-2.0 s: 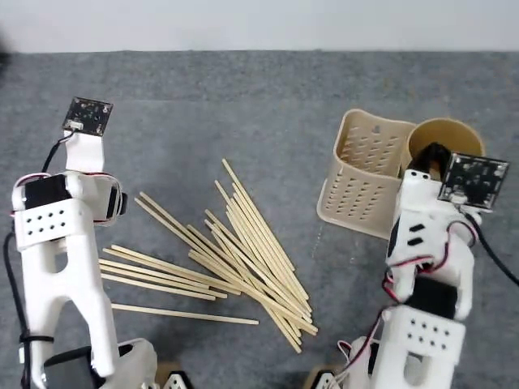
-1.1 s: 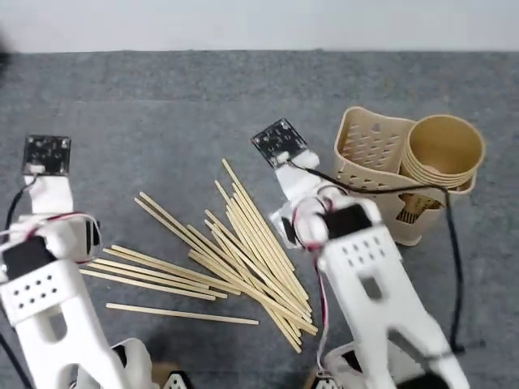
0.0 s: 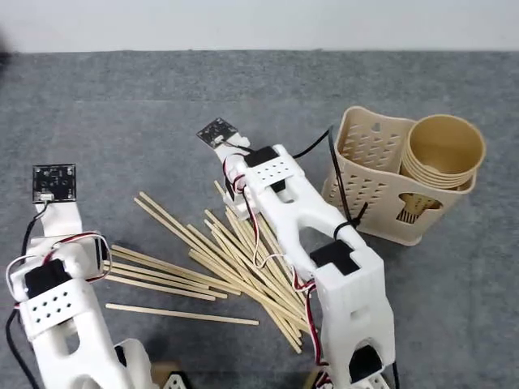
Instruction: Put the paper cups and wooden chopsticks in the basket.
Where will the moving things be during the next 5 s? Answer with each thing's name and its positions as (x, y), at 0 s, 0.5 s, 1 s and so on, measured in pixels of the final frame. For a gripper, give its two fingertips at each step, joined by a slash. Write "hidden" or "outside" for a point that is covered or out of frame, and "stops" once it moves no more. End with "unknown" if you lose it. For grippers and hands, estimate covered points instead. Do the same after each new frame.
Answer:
wooden chopstick: (260, 215) (264, 215) (259, 203) (250, 148) (338, 105) (373, 70) (376, 78) (369, 106) (362, 133) (358, 150) (358, 150)
wooden chopstick: (271, 241) (288, 241) stops
wooden chopstick: (272, 252) (284, 248) stops
right gripper: (239, 216)/(258, 205) (252, 206)/(259, 202) (245, 190)/(251, 186) (242, 139)/(249, 135) (331, 76)/(339, 73) (373, 30)/(382, 30) (372, 47)/(381, 47) (342, 106)/(352, 103) (313, 164)/(324, 159) (284, 203)/(297, 196) (257, 213)/(273, 204)

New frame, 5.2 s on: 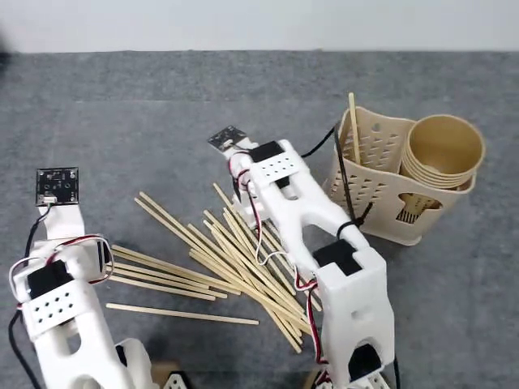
wooden chopstick: (288, 243) (288, 243) (282, 246) (300, 188) (319, 130) (356, 109) hidden hidden (395, 154) stops
wooden chopstick: (284, 248) (284, 248) (280, 250) (298, 191) (316, 133) (353, 113) (356, 124) (345, 142) stops
left gripper: (75, 263)/(88, 261) (75, 263)/(88, 261) (75, 263)/(88, 261) (75, 263)/(88, 261) (75, 263)/(88, 261) (75, 263)/(88, 261) (75, 262)/(87, 261) (73, 262)/(86, 260) (97, 254)/(109, 252) (139, 230)/(154, 227) (155, 225)/(176, 219)
right gripper: (247, 217)/(264, 207) (254, 216)/(268, 207) (253, 226)/(263, 220) (275, 158)/(287, 152) (297, 91)/(311, 85) (345, 68)/(361, 65) (362, 77)/(380, 75) (337, 141)/(351, 138) (300, 227)/(310, 224) (304, 240)/(313, 238) (307, 238)/(315, 237)

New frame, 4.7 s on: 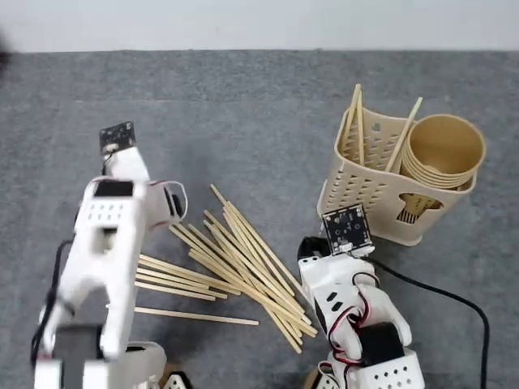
wooden chopstick: (190, 237) (190, 237) (180, 238) (176, 238) (174, 238) (171, 238) (173, 237) (177, 236) (178, 236) (172, 237) (174, 230)
wooden chopstick: (186, 241) (186, 241) (177, 243) (173, 243) (170, 243) (167, 242) (166, 242) (166, 242) (167, 242) (166, 243) (157, 244)
wooden chopstick: (254, 291) (254, 291) (244, 304) (239, 313) (234, 321) (230, 330) (229, 331) (229, 331) (229, 331) (228, 333) (225, 338)
wooden chopstick: (252, 294) (252, 294) (229, 309) (219, 322) (214, 334) (208, 347) (207, 349) (207, 349) (207, 349) (205, 352) (199, 359)
wooden chopstick: (182, 314) (182, 314) (177, 336) (174, 348) (172, 358) (169, 368) (169, 370) (169, 370) (169, 370) (168, 369) (165, 366)
wooden chopstick: (178, 268) (178, 268) (171, 278) (168, 281) (167, 283) (165, 284) (165, 284) (165, 284) (165, 284) (160, 287) (148, 291)
wooden chopstick: (172, 271) (172, 271) (165, 282) (163, 285) (162, 286) (161, 287) (161, 287) (161, 287) (161, 287) (156, 289) (145, 294)
wooden chopstick: (144, 271) (144, 271) (137, 280) (135, 282) (135, 282) (135, 281) (135, 281) (135, 281) (135, 281) (133, 283) (129, 284)
wooden chopstick: (156, 280) (156, 280) (146, 298) (139, 308) (133, 317) (128, 326) stops
wooden chopstick: (144, 284) (144, 284) (134, 302) (127, 313) (121, 322) (115, 331) stops
left gripper: (151, 220)/(168, 216) (157, 228)/(182, 220) (162, 218)/(174, 214) (161, 216)/(171, 213) (158, 215)/(168, 213) (155, 215)/(165, 213) (154, 216)/(170, 214) (155, 218)/(177, 215) (157, 223)/(180, 220) (162, 222)/(173, 221) (170, 212)/(176, 212)

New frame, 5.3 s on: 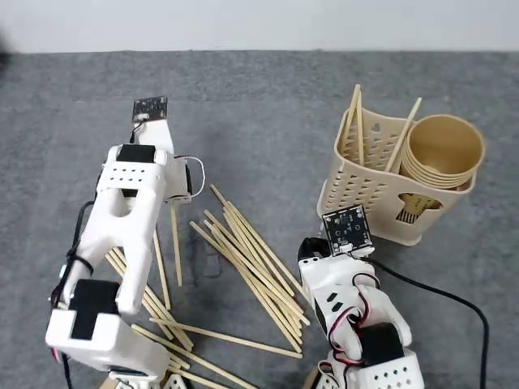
wooden chopstick: (174, 220) (214, 113) (299, 91) (354, 101) (363, 162) (369, 178) stops
left gripper: (170, 201)/(176, 201) (208, 101)/(215, 101) (293, 63)/(301, 65) (344, 53)/(358, 58) (345, 86)/(375, 95) (256, 77)/(263, 79) (146, 194)/(159, 192) (146, 227)/(162, 224) (141, 228)/(162, 224) (142, 228)/(164, 224) (151, 225)/(164, 223)
right gripper: (307, 239)/(315, 237) (307, 245)/(315, 243) (340, 238)/(349, 238) (361, 233)/(369, 233) (362, 229)/(370, 229) stops

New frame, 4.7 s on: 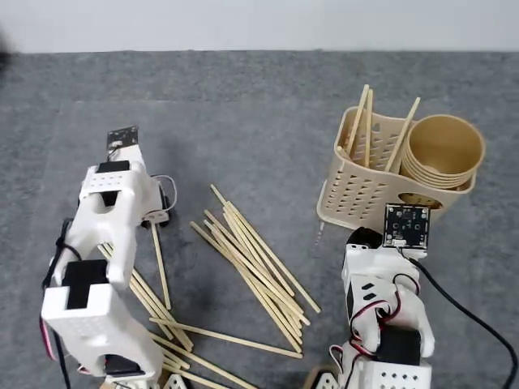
wooden chopstick: (157, 244) (161, 247) (218, 164) (298, 74) (356, 61) (365, 127) (361, 151) stops
wooden chopstick: (244, 271) (244, 271) (244, 271) (244, 271) (244, 271) (244, 271) (244, 271) (244, 271) (244, 271) (236, 276) (226, 282)
wooden chopstick: (253, 274) (253, 274) (253, 274) (253, 274) (253, 274) (253, 274) (253, 274) (253, 274) (253, 274) (249, 277) (245, 281)
left gripper: (144, 227)/(165, 224) (156, 224)/(163, 223) (212, 145)/(220, 145) (292, 45)/(299, 45) (350, 29)/(357, 29) (338, 69)/(363, 72) (245, 59)/(256, 60) (122, 60)/(130, 63) (84, 172)/(91, 173) (83, 213)/(90, 213) (91, 236)/(99, 236)
right gripper: (360, 228)/(368, 229) (360, 228)/(368, 229) (364, 228)/(372, 229) (367, 228)/(375, 229) (368, 226)/(376, 227) (368, 225)/(376, 226) (361, 226)/(369, 226) (327, 233)/(336, 230) (294, 251)/(306, 244) (275, 245)/(287, 238) (259, 234)/(270, 227)

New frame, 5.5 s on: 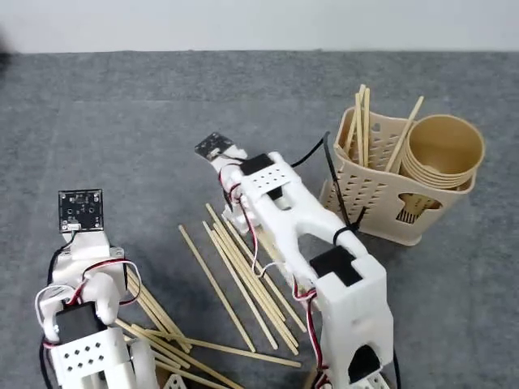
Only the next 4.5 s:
wooden chopstick: (261, 237) (260, 224) (258, 200) (288, 150) (384, 81) (393, 85) hidden (387, 182) stops
wooden chopstick: (279, 254) (284, 248) (301, 241) (307, 239) stops
left gripper: (99, 259)/(109, 259) (100, 260)/(110, 259) (101, 261)/(111, 260) (101, 261)/(111, 260) (101, 261)/(111, 260) (101, 261)/(111, 260) (101, 261)/(111, 260) (105, 253)/(115, 251) (101, 259)/(115, 255) (107, 266)/(129, 261)
right gripper: (244, 223)/(254, 216) (246, 211)/(254, 206) (245, 186)/(252, 182) (272, 128)/(281, 123) (375, 23)/(389, 19) (386, 32)/(403, 31) (381, 79)/(408, 82) (329, 159)/(341, 156) (307, 239)/(318, 235) (309, 251)/(319, 247)

